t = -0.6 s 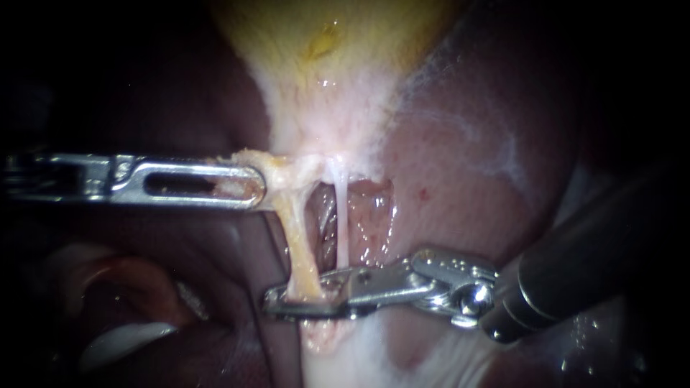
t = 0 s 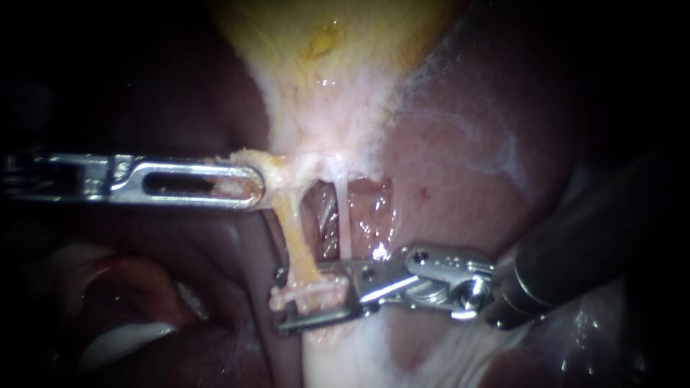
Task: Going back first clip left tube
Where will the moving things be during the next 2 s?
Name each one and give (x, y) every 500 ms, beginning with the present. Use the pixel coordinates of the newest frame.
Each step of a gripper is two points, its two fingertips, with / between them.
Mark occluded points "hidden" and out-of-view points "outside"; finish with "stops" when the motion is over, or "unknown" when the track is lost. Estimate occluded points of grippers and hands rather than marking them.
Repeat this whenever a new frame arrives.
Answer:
yellowish tissue tube: (293, 235) (292, 235) (291, 235) (296, 237) (315, 244)
left gripper: (262, 185)/(259, 190) (259, 185)/(257, 190) (258, 186)/(256, 190) (266, 189)/(264, 192) (296, 199)/(292, 203)
right gripper: (280, 275)/(279, 327) (315, 253)/(313, 315) (375, 213)/(378, 279) (412, 194)/(416, 263) (415, 194)/(420, 264)

